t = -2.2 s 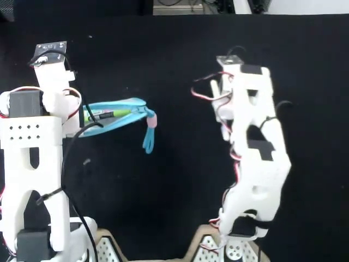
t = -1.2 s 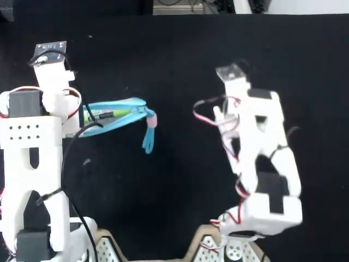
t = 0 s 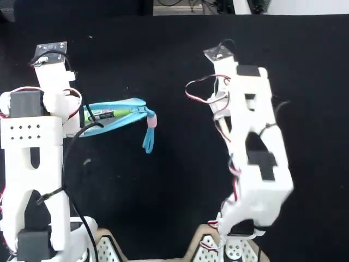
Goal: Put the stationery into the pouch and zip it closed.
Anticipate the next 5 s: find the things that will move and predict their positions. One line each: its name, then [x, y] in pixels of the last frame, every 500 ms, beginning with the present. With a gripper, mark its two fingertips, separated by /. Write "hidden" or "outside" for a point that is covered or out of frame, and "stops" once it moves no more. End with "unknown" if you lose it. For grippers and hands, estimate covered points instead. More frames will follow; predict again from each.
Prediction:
white pen: [225, 127] [211, 125] [164, 109] [127, 103] [107, 114] [102, 117] stops
right gripper: [218, 104]/[225, 102] [203, 96]/[214, 92] [159, 86]/[173, 78] [126, 89]/[139, 79] [103, 111]/[113, 102] [114, 122]/[125, 110] [133, 130]/[147, 115] [142, 131]/[158, 114] [139, 121]/[152, 108] [144, 118]/[153, 109] [149, 115]/[161, 102]

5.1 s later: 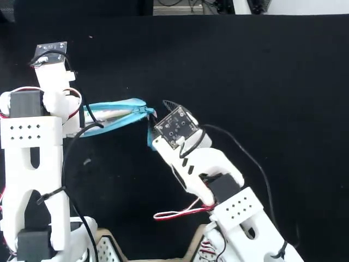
left gripper: [70, 124]/[73, 120] [70, 124]/[73, 120] [69, 124]/[73, 120] [70, 124]/[73, 120] [69, 124]/[73, 120] [70, 124]/[73, 120] [70, 124]/[73, 120] [70, 124]/[73, 119] [69, 122]/[77, 117] [68, 120]/[86, 112] [59, 121]/[85, 122]
right gripper: [150, 115]/[163, 100] [141, 119]/[153, 103] [139, 114]/[147, 105] [146, 106]/[151, 100] [138, 103]/[143, 96] [137, 105]/[143, 99] [139, 104]/[145, 97] [142, 101]/[148, 94] [144, 100]/[150, 92] stops

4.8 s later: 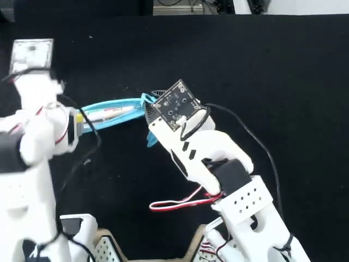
blue-trimmed mesh pouch: [102, 115] [102, 111] [104, 105] [112, 101] [119, 104] [121, 106] [123, 106] [124, 106] [122, 101] [124, 102] [126, 108]
white pen: [102, 115] [103, 109] [110, 106] hidden hidden hidden hidden hidden hidden hidden hidden
left gripper: [60, 117]/[83, 116] [58, 127]/[87, 130] [58, 110]/[84, 110] [64, 103]/[94, 104] [85, 122]/[115, 129] [102, 129]/[131, 139] [114, 126]/[141, 134] [125, 122]/[151, 130] [106, 124]/[134, 127] [93, 128]/[122, 132] [99, 131]/[125, 135]
right gripper: [145, 100]/[151, 92] [142, 101]/[149, 92] [133, 115]/[139, 105] [130, 114]/[137, 103] [133, 110]/[139, 100] [134, 109]/[140, 100] [136, 105]/[142, 96] [138, 100]/[144, 92] [138, 101]/[144, 93] [138, 102]/[144, 94] [138, 104]/[144, 96]

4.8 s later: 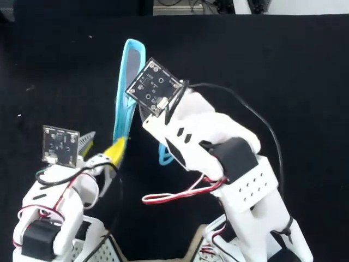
blue-trimmed mesh pouch: [125, 108] [128, 108] [130, 107] [133, 107] [133, 110] [133, 111] [132, 109] [133, 109] [127, 107] [108, 100] [89, 94]
left gripper: [95, 132]/[125, 137] [104, 129]/[126, 133] [114, 126]/[128, 128] [123, 122]/[129, 124] [121, 129]/[126, 132] [119, 131]/[125, 135] [119, 130]/[124, 134] [119, 130]/[124, 134] [113, 129]/[118, 132] [97, 124]/[102, 126] [81, 118]/[86, 120]
right gripper: [139, 103]/[145, 94] [138, 106]/[144, 98] [138, 109]/[144, 101] [137, 112]/[144, 104] [147, 95]/[153, 86] [157, 77]/[164, 68] [161, 61]/[168, 54] [163, 57]/[171, 52] [171, 67]/[180, 62] [183, 90]/[195, 84] [196, 112]/[210, 106]

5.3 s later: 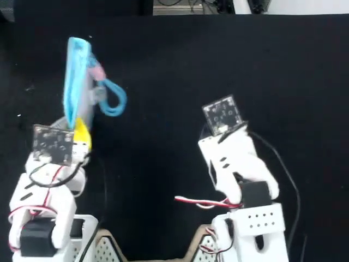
blue-trimmed mesh pouch: [78, 90] [78, 90] [101, 91] [130, 98] [138, 115] [143, 147] stops
left gripper: [71, 115]/[77, 116] [75, 87]/[80, 89] [109, 72]/[114, 74] [144, 85]/[150, 87] [132, 90]/[144, 93] [95, 85]/[127, 88] [70, 127]/[87, 131] [70, 148]/[78, 151] [70, 154]/[77, 156] [74, 156]/[79, 157] [80, 156]/[84, 157]
right gripper: [203, 126]/[219, 120] [199, 139]/[213, 133] [197, 143]/[212, 138] [197, 144]/[212, 139] [197, 144]/[212, 139] [197, 144]/[212, 139] [197, 144]/[212, 139] [199, 145]/[215, 140] [203, 153]/[218, 149] [217, 158]/[226, 156] [229, 162]/[235, 161]

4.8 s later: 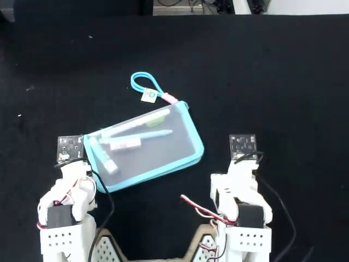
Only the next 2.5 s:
left gripper: [78, 158]/[83, 159] [82, 154]/[87, 154] [65, 157]/[70, 156] stops

